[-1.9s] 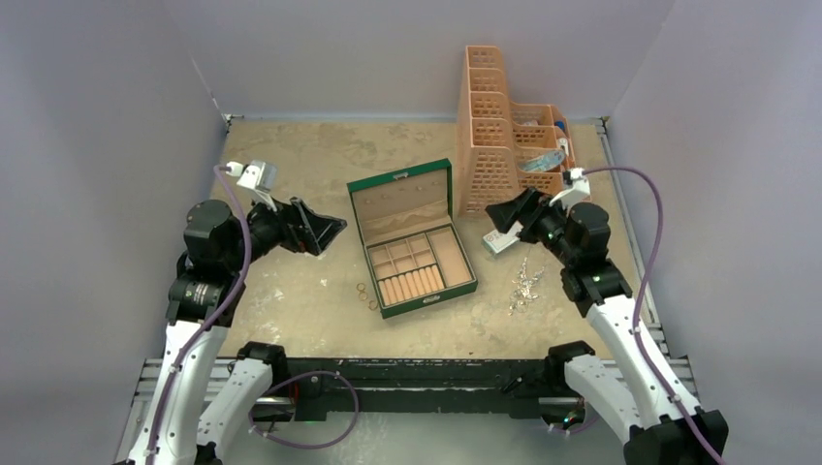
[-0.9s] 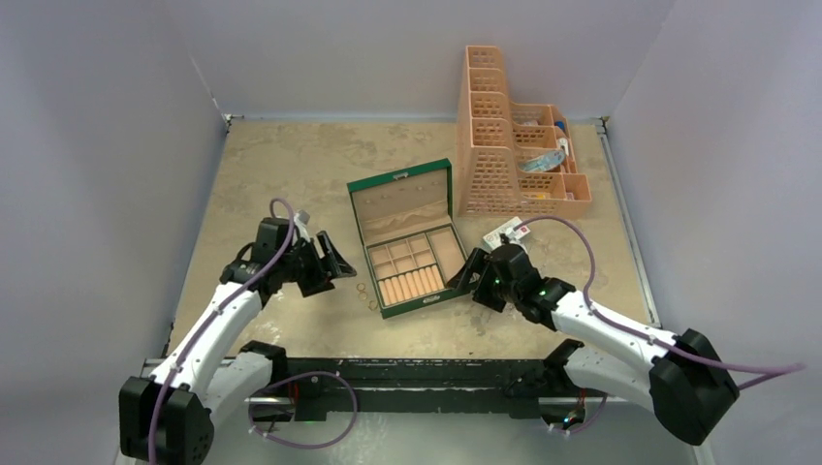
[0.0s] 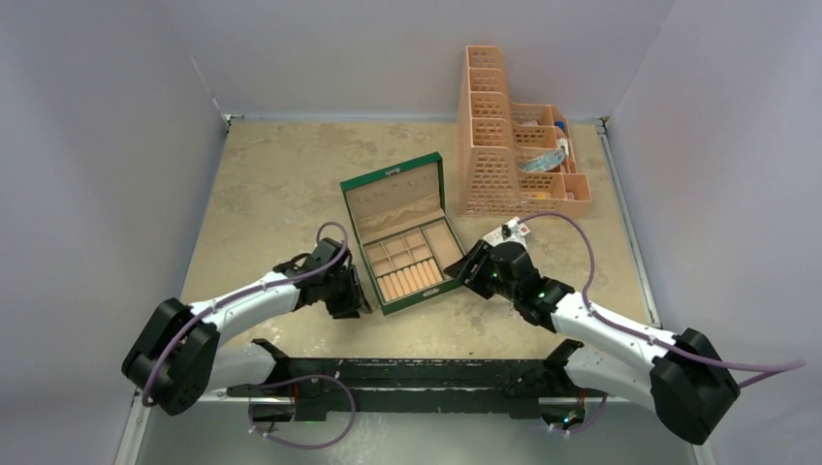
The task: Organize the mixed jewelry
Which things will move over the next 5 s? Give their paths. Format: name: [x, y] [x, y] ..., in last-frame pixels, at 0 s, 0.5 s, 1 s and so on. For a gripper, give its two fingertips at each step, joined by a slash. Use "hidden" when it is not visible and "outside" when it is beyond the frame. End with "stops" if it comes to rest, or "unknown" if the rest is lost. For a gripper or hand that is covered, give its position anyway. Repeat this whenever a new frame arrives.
thick gold ring: [372, 304] [372, 304] hidden hidden [376, 261] [378, 256] [379, 253] [384, 247] [398, 229] [406, 238] [408, 241]
robot's left gripper: [359, 312]/[369, 309] [362, 305]/[370, 302] [367, 305]/[370, 304] [358, 304]/[359, 303] [374, 259]/[375, 258] [376, 251]/[377, 251] [376, 250]/[377, 250] [364, 250]/[384, 247] [378, 234]/[394, 235] [400, 235]/[406, 236] [405, 239]/[408, 241]
robot's right gripper: [446, 269]/[460, 278] [451, 264]/[465, 273] [453, 264]/[467, 273] [445, 263]/[460, 270] [386, 251]/[400, 251] [381, 250]/[389, 250] [382, 250]/[385, 250] [386, 244]/[386, 244] [403, 220]/[403, 220] [411, 239]/[411, 239] [411, 239]/[411, 239]

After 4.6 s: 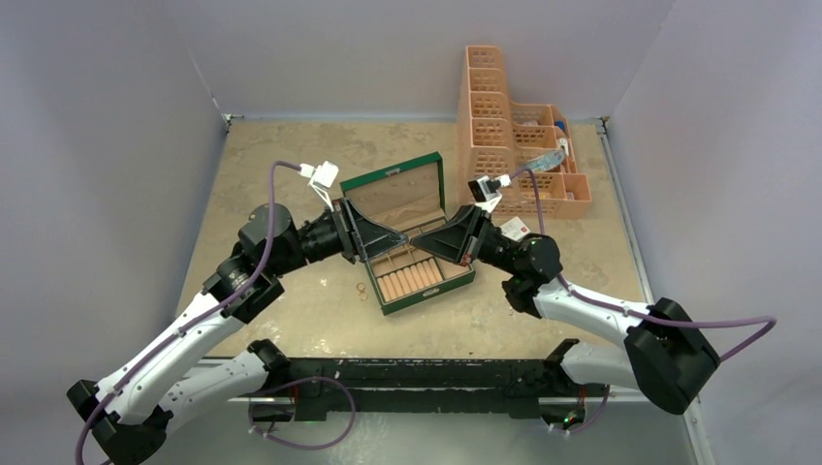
thick gold ring: [407, 239] [408, 242] [405, 242] [399, 254] [391, 282] stops
robot's left gripper: [402, 235]/[407, 236] [405, 240]/[408, 241] [406, 241]/[407, 242] [397, 250]/[399, 250] [389, 281]/[391, 280] [386, 289]/[388, 288] [387, 285]/[389, 285] [387, 286]/[389, 286] [386, 287]/[390, 286] [374, 278]/[391, 274] [341, 292]/[350, 289]
robot's right gripper: [412, 239]/[412, 239] [411, 239]/[411, 239] [410, 239]/[410, 239] [421, 227]/[425, 235] [436, 235]/[446, 245] [438, 239]/[448, 248] [441, 238]/[452, 248] [442, 240]/[453, 249] [443, 240]/[454, 250] [447, 244]/[459, 252] [451, 248]/[463, 255]

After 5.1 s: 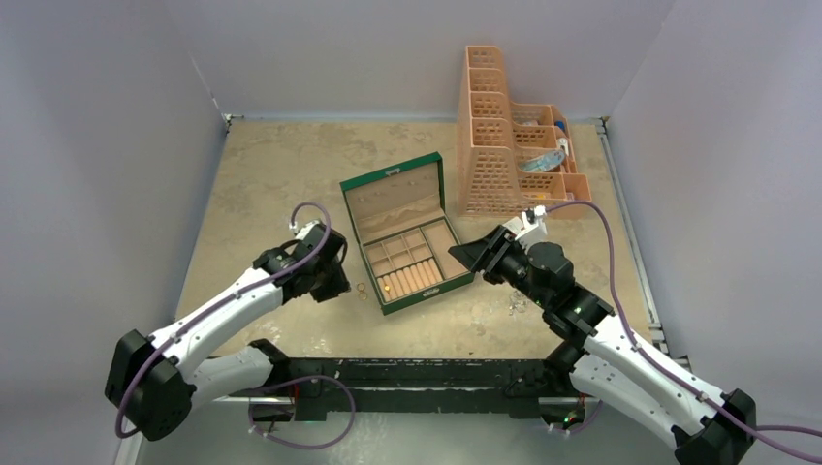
gold ring: [361, 286] hidden hidden hidden hidden [368, 268] [375, 255] [376, 254] [375, 252] [380, 248] [399, 234]
robot's left gripper: [339, 292]/[348, 288] [348, 292]/[355, 290] [352, 286]/[359, 284] [353, 286]/[356, 285] [350, 287]/[351, 287] [371, 267]/[372, 267] [375, 254]/[376, 254] [374, 251]/[375, 251] [375, 249]/[375, 249] [361, 245]/[379, 245] [352, 237]/[380, 241]
robot's right gripper: [451, 248]/[463, 255] [451, 253]/[464, 260] [449, 257]/[463, 264] [449, 257]/[462, 265] [446, 255]/[460, 262] [398, 258]/[412, 263] [378, 253]/[389, 256] [379, 252]/[385, 254] [379, 250]/[379, 250] [383, 243]/[383, 243] [408, 230]/[408, 230]

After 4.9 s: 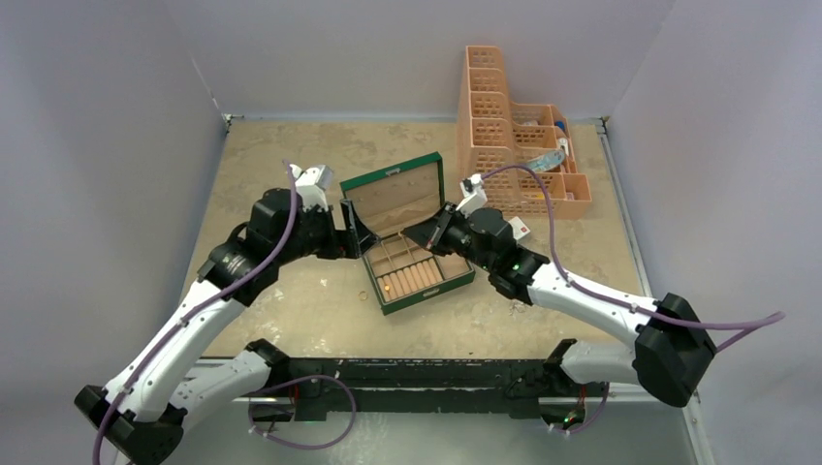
gold ring: [399, 234] [397, 234] [400, 246] [401, 248] [401, 248] [389, 246] [395, 271] [399, 289] stops
robot's left gripper: [349, 236]/[379, 238] [385, 239]/[395, 251] [397, 247]/[397, 253] [400, 247]/[400, 249] [398, 244]/[398, 244] [386, 243]/[387, 243] [403, 284]/[405, 284] [399, 287]/[400, 287] stops
robot's right gripper: [405, 229]/[405, 229] [403, 231]/[403, 231] [404, 244]/[404, 244] [404, 246]/[404, 246] [403, 245]/[402, 241] [435, 218]/[442, 224] [471, 220]/[480, 229] [472, 224]/[482, 233] [468, 227]/[478, 236] stops

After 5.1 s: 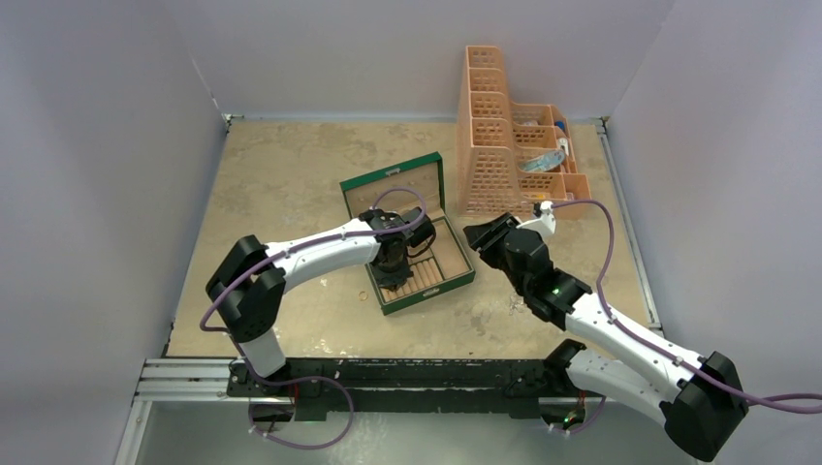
robot's left gripper: [393, 287]/[395, 286] [393, 286]/[394, 286] [392, 286]/[396, 285] [394, 275]/[402, 273] [352, 283]/[367, 277] [344, 294]/[356, 288] [356, 285]/[363, 283] [365, 286]/[367, 285] [356, 301]/[358, 301] stops
robot's right gripper: [466, 228]/[477, 237] [465, 229]/[476, 237] [465, 226]/[475, 234] [462, 227]/[472, 235] [432, 242]/[442, 245] stops

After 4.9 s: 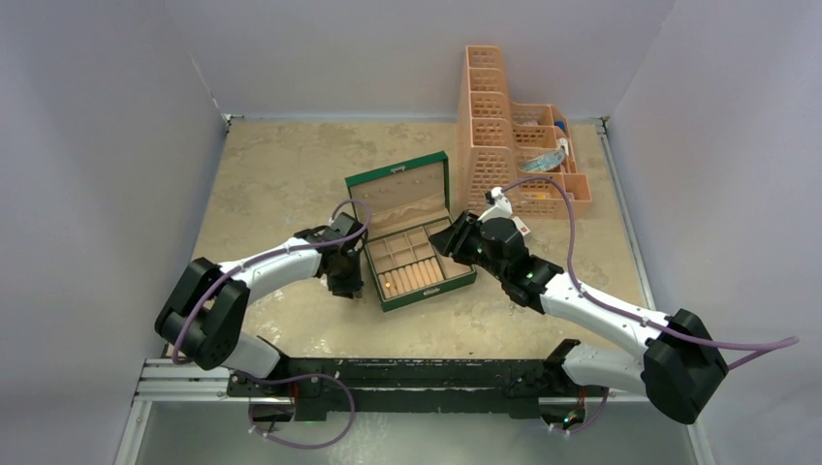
thin gold ring: [358, 298] hidden [356, 302] [356, 304] hidden hidden hidden hidden hidden [375, 263] [379, 264]
robot's left gripper: [354, 295]/[360, 295] [359, 296]/[361, 296] [354, 299]/[356, 299] [353, 301]/[358, 301] [355, 299]/[359, 299] [355, 298]/[356, 298] [350, 297]/[356, 297] [355, 293]/[356, 293] [353, 289]/[354, 289] [375, 266]/[376, 265] [382, 264]/[383, 264]
robot's right gripper: [431, 237]/[442, 240] [431, 237]/[442, 240] [431, 237]/[442, 240] [431, 237]/[442, 240] [431, 237]/[442, 240] [431, 238]/[442, 241] [431, 237]/[442, 241] [431, 237]/[442, 241] [425, 239]/[437, 243] [377, 264]/[393, 262] [377, 259]/[386, 258]

